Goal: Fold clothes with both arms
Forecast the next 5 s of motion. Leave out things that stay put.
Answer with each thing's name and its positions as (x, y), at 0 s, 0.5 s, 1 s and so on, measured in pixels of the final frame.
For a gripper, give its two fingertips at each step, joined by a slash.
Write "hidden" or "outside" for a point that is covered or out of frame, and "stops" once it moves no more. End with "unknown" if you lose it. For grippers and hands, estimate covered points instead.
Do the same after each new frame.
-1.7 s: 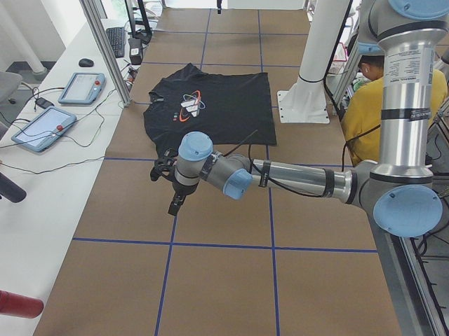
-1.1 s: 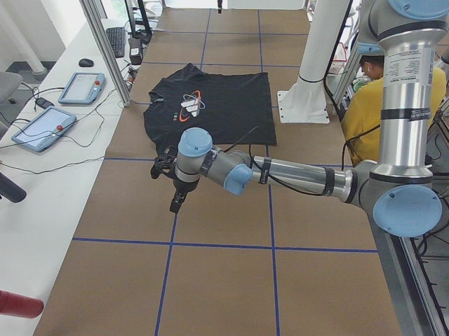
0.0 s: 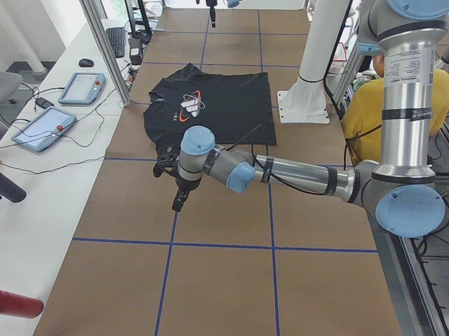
robot's left gripper: (178, 208)/(188, 188) (177, 205)/(187, 185) (176, 200)/(187, 181) (176, 200)/(187, 180) (177, 200)/(187, 180) (177, 200)/(188, 180) (178, 201)/(188, 181) (179, 201)/(190, 181) (181, 197)/(191, 177) (180, 196)/(191, 176) (170, 188)/(181, 169)
robot's right gripper: (215, 25)/(215, 21) (192, 42)/(194, 37) (185, 57)/(187, 52) (188, 62)/(190, 57) (189, 62)/(191, 58) (190, 63)/(192, 59) (192, 63)/(193, 62) (192, 62)/(192, 62) (190, 63)/(190, 63) (186, 77)/(186, 77) (182, 85)/(183, 84)

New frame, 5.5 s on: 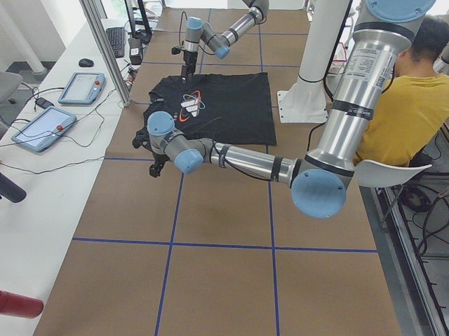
robot's left gripper: (159, 174)/(170, 157) (157, 167)/(166, 153) (160, 163)/(165, 153) (161, 162)/(166, 152) (161, 162)/(166, 153) (162, 162)/(166, 154) (164, 159)/(165, 156) (163, 145)/(163, 145) (170, 117)/(170, 116) (175, 110)/(175, 110) (175, 111)/(176, 100)
robot's right gripper: (185, 84)/(189, 81) (193, 75)/(198, 72) (196, 73)/(200, 71) (196, 73)/(201, 71) (196, 73)/(201, 71) (197, 74)/(202, 71) (197, 74)/(202, 71) (197, 73)/(202, 71) (199, 73)/(204, 70) stops

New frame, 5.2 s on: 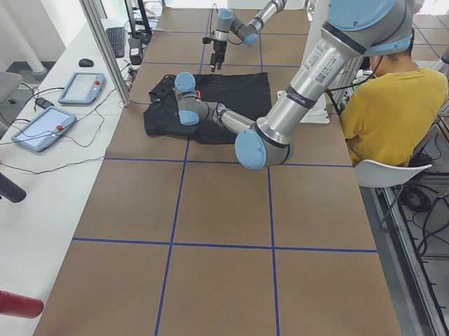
robot's left gripper: (179, 111)/(180, 95) (191, 120)/(192, 103) (195, 126)/(195, 109) (197, 129)/(197, 112) (197, 130)/(197, 113) (197, 130)/(197, 113) (197, 130)/(197, 113) (197, 130)/(197, 113) (197, 130)/(197, 113) (197, 130)/(197, 113) (204, 128)/(203, 111)
robot's right gripper: (210, 72)/(216, 69) (240, 71)/(244, 68) (254, 73)/(258, 68) (259, 74)/(262, 70) (261, 75)/(263, 72) (264, 73)/(264, 72) (266, 71)/(266, 71) stops

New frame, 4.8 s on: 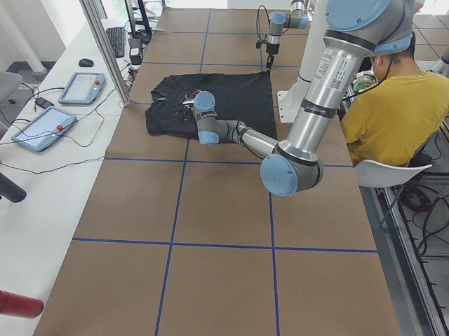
robot's left gripper: (198, 129)/(197, 112) (224, 126)/(221, 109) (253, 134)/(247, 120) (271, 143)/(264, 130) (278, 144)/(271, 133) (280, 145)/(273, 135) (278, 143)/(275, 138) (278, 135)/(277, 135) (282, 118)/(282, 118) (276, 103)/(276, 103) (259, 99)/(259, 98)
robot's right gripper: (268, 72)/(268, 72) (270, 66)/(270, 66) (270, 65)/(270, 65) (271, 66)/(271, 65) (271, 66)/(271, 65) (271, 66)/(271, 66) (271, 66)/(271, 66) (271, 66)/(271, 65) (273, 60)/(273, 60) (269, 53)/(269, 53) (252, 52)/(252, 52)

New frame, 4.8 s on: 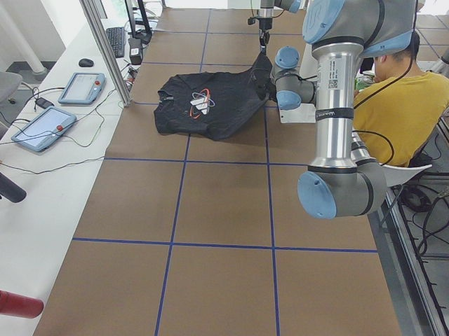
black printed T-shirt: (212, 101) (205, 102) (200, 103) (196, 103) (193, 104) stops
robot's left gripper: (267, 98)/(267, 97) (239, 103)/(238, 102) (213, 109)/(213, 109) (193, 116)/(193, 116) (173, 119)/(173, 119) (164, 131)/(163, 127) (163, 136)/(162, 124) (163, 134)/(161, 122) stops
robot's right gripper: (260, 51)/(260, 51) (236, 52)/(237, 52) (218, 47)/(218, 47) (205, 46)/(205, 46) (191, 51)/(192, 51) (185, 58)/(185, 57) (180, 61)/(186, 57) (197, 63)/(205, 59) (212, 68)/(220, 65) (219, 72)/(226, 69) (222, 74)/(227, 71)

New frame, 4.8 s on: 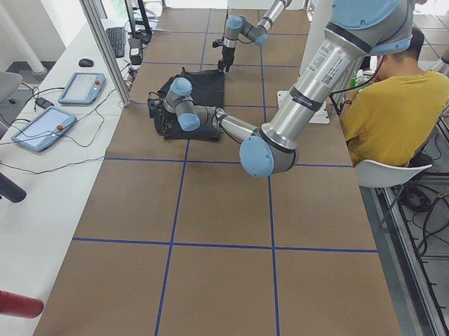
black printed T-shirt: (192, 105) (192, 105) (196, 103) (200, 101) (207, 100) (216, 99) (223, 99) (223, 99) (223, 99) (222, 99) (218, 101)
robot's left gripper: (163, 132)/(161, 120) (163, 132)/(161, 119) (163, 131)/(161, 119) (163, 129)/(161, 116) (166, 122)/(165, 109) (178, 121)/(176, 108) (196, 125)/(193, 112) (211, 134)/(207, 121) (213, 139)/(210, 128) (213, 135)/(213, 134) (200, 132)/(200, 132)
robot's right gripper: (221, 74)/(227, 71) (223, 74)/(226, 73) (225, 73)/(225, 73) (233, 64)/(233, 64) (257, 66)/(257, 66) (276, 70)/(279, 68) (262, 65)/(271, 62) (254, 62)/(263, 59) (252, 61)/(262, 59) stops

